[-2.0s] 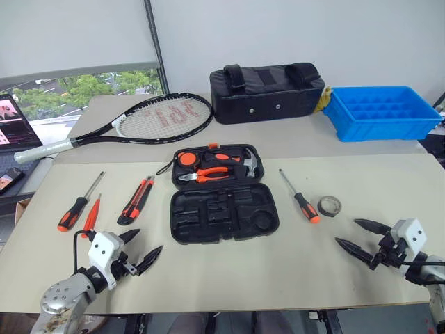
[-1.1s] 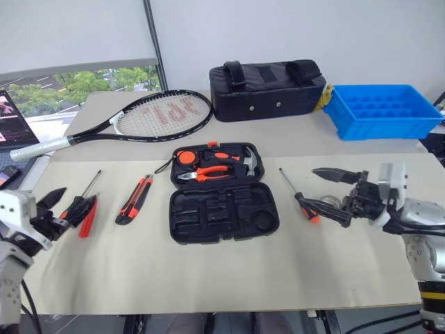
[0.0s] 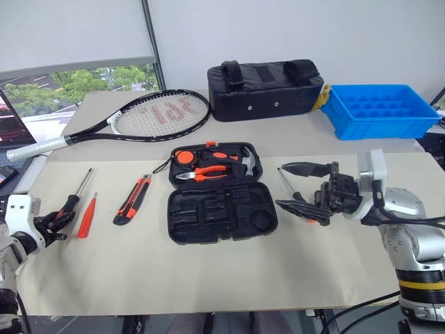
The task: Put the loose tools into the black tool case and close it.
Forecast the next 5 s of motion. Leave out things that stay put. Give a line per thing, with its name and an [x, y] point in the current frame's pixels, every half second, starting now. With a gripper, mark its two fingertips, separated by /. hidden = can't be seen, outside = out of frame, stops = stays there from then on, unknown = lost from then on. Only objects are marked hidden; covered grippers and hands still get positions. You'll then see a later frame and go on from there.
black and orange screwdriver: [71, 203] [122, 152] [204, 189] [209, 196] [209, 193] [208, 195] [209, 195] [207, 194] [205, 195] [204, 195] [200, 196]
black and orange screwdriver: [300, 200] [300, 200] [299, 199] [300, 200] [300, 199] [300, 198] [300, 200] [295, 198] [294, 197] [296, 194] [242, 177]
red tester screwdriver: [88, 216] [88, 216] [86, 216] [90, 215] [90, 214] [90, 214] [92, 214] [87, 216] [84, 217] [83, 218] [79, 222]
orange and black utility knife: [132, 200] [132, 200] [131, 200] [134, 200] [135, 199] [135, 198] [137, 198] [131, 200] [129, 200] [129, 200] [124, 203]
roll of dark tape: hidden hidden [326, 204] [327, 205] [326, 204] [326, 204] [327, 205] [323, 202] [321, 202] hidden [316, 198]
black tool case: [220, 194] [220, 194] [219, 194] [222, 194] [221, 193] [221, 193] [221, 193] [218, 193] [216, 193] [216, 193] [211, 194]
left gripper: [61, 212]/[75, 212] [113, 157]/[124, 166] [194, 186]/[196, 196] [197, 193]/[198, 202] [199, 188]/[201, 201] [215, 168]/[218, 172] [218, 186]/[221, 189] [218, 177]/[221, 181] [192, 185]/[193, 216] [186, 191]/[186, 230] [145, 189]/[154, 222]
right gripper: [281, 166]/[275, 201] [281, 163]/[277, 198] [311, 179]/[298, 206] [318, 181]/[305, 210] [318, 183]/[306, 212] [316, 182]/[304, 211] [315, 181]/[301, 209] [318, 181]/[299, 204] [299, 182]/[283, 195] [292, 186]/[284, 192] [235, 173]/[234, 182]

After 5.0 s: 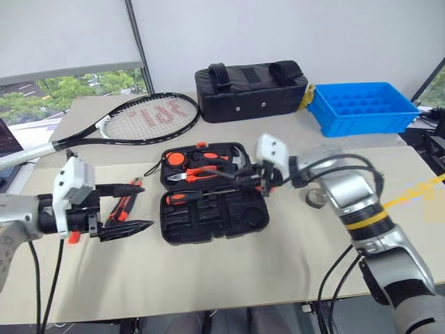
black and orange screwdriver: [242, 177] [226, 196] [224, 198] [222, 200] [220, 201] [225, 201] stops
red tester screwdriver: [79, 222] [75, 225] [74, 226] [74, 226] [72, 228] [77, 223] [77, 223] [85, 175] [189, 204] [191, 209] [193, 212]
left gripper: [145, 189]/[154, 222] [144, 196]/[155, 232] [143, 194]/[154, 229] [145, 196]/[156, 230] [122, 190]/[143, 216] [53, 219]/[84, 223] [67, 227]/[85, 228] [79, 183]/[90, 185] [178, 202]/[186, 212] [182, 206]/[185, 216] [188, 207]/[191, 221]
right gripper: [235, 173]/[234, 182] [226, 189]/[228, 200] [224, 179]/[223, 187] [223, 193]/[221, 198] [216, 190]/[216, 195] [225, 154]/[223, 183] [225, 158]/[225, 193] [232, 161]/[234, 194] [259, 170]/[257, 201] [263, 170]/[260, 202] [264, 168]/[260, 200]

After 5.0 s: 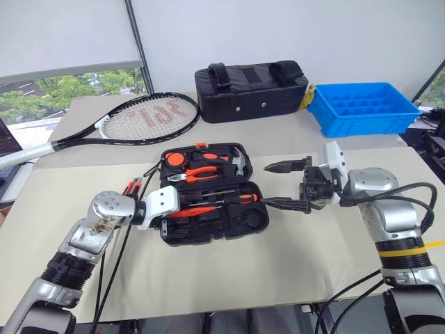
left gripper: [188, 207]/[191, 221] [199, 202]/[202, 209] [205, 200]/[208, 204] [203, 205]/[205, 209] [203, 205]/[206, 209] [200, 191]/[204, 195] [207, 200]/[210, 204] [208, 202]/[211, 205] [210, 202]/[213, 206] [210, 203]/[213, 207] [178, 202]/[185, 204]
right gripper: [264, 168]/[260, 200] [263, 168]/[259, 200] [263, 170]/[259, 201] [263, 170]/[259, 201] [263, 171]/[259, 202] [261, 168]/[258, 199] [252, 164]/[250, 196] [254, 168]/[251, 199] [254, 168]/[251, 199] [254, 168]/[251, 199] [251, 164]/[248, 196]

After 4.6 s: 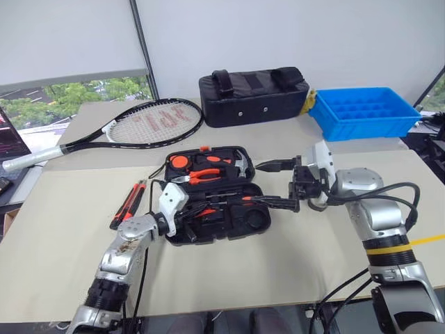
orange and black utility knife: [129, 205] [127, 204] [125, 204] [150, 189] [202, 219] [201, 226] [203, 229] stops
left gripper: [207, 200]/[210, 204] [171, 202]/[179, 204] [134, 203]/[147, 205] [144, 187]/[157, 193] [196, 214]/[199, 228] [197, 219]/[200, 235] [203, 214]/[207, 231] [215, 203]/[217, 212] [215, 217]/[217, 222] [217, 194]/[218, 209] [212, 184]/[209, 221]
right gripper: [254, 168]/[251, 199] [250, 163]/[247, 195] [246, 158]/[242, 190] [249, 160]/[245, 192] [264, 173]/[262, 205] [267, 182]/[267, 215] [266, 181]/[266, 214] [266, 181]/[266, 214] [270, 177]/[267, 207] [291, 168]/[280, 192] [310, 186]/[300, 209]

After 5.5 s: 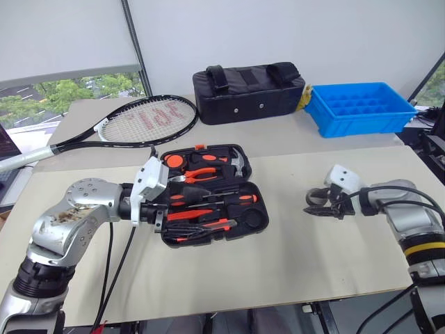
black and orange screwdriver: [198, 198] [199, 198] [201, 198] [198, 198] [194, 199] [189, 200] [186, 200] [185, 201] [179, 209] [177, 214] [179, 215]
black and orange screwdriver: [224, 201] [224, 201] [226, 201] [224, 201] [219, 202] [215, 202] [212, 204] [211, 207] [206, 220] [203, 226] [206, 227]
red tester screwdriver: [191, 214] [191, 214] [193, 214] [190, 215] [186, 216] [182, 218] [178, 218] [177, 219] [167, 226] [162, 230] [165, 232]
orange and black utility knife: [202, 230] [202, 230] [204, 230] [202, 231] [198, 232] [195, 233] [191, 234] [188, 236] [174, 245] [168, 251] [172, 253]
roll of dark tape: [316, 198] [298, 198] [255, 207] [252, 219] [249, 219] [245, 219] [242, 221] [240, 225] [228, 245] [223, 254] [227, 254]
black tool case: [210, 196] [211, 196] [212, 196] [210, 196] [205, 197] [201, 198] [198, 198] [198, 199] [190, 208] [186, 214] [189, 215]
left gripper: [211, 193]/[213, 230] [204, 198]/[206, 235] [191, 199]/[189, 236] [187, 196]/[189, 229] [178, 182]/[180, 202] [169, 167]/[172, 175] [161, 166]/[164, 171] [154, 168]/[158, 173] [152, 171]/[156, 176] [152, 173]/[156, 178] [152, 175]/[156, 180]
right gripper: [310, 193]/[303, 209] [294, 199]/[290, 205] [253, 207]/[250, 217] [249, 207]/[253, 228] [243, 186]/[244, 199] [238, 166]/[236, 171] [237, 158]/[235, 161] [239, 158]/[237, 162] [243, 160]/[242, 163] [250, 168]/[250, 171] [238, 180]/[237, 184]

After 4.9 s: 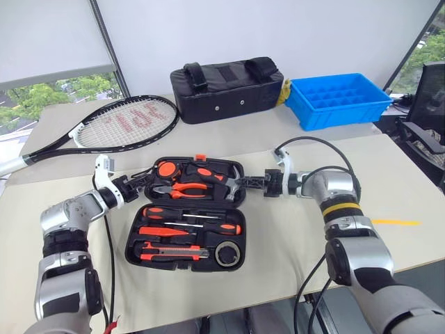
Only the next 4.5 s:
black and orange screwdriver: [179, 215] [179, 215] [192, 198] [198, 198] [202, 198] hidden hidden hidden hidden hidden
black and orange screwdriver: [206, 227] [206, 226] [218, 205] [224, 203] [228, 201] hidden hidden hidden hidden hidden
red tester screwdriver: [165, 232] [165, 232] [183, 214] [191, 215] [195, 215] hidden hidden hidden hidden hidden
orange and black utility knife: [172, 253] [172, 253] [194, 232] [202, 231] [207, 231] hidden hidden hidden hidden hidden
roll of dark tape: [227, 254] [228, 252] [246, 225] [253, 221] [258, 219] hidden hidden hidden hidden hidden
black tool case: [189, 215] [189, 214] [204, 192] [210, 189] [213, 186] [215, 198] [217, 211] [218, 221] [223, 219] [207, 203]
left gripper: [152, 175]/[156, 180] [152, 175]/[156, 180] [154, 159]/[159, 164] [156, 161]/[162, 165] [156, 161]/[163, 166] [157, 179]/[163, 190] [157, 197]/[164, 215] [150, 217]/[156, 239] [116, 191]/[131, 210] [178, 176]/[185, 197]
right gripper: [237, 180]/[236, 184] [243, 180]/[243, 183] [248, 159]/[247, 163] [252, 155]/[251, 158] [256, 152]/[254, 155] [266, 165]/[263, 173] [275, 179]/[272, 190] [289, 198]/[284, 213] [273, 250]/[275, 269] [245, 209]/[242, 223]

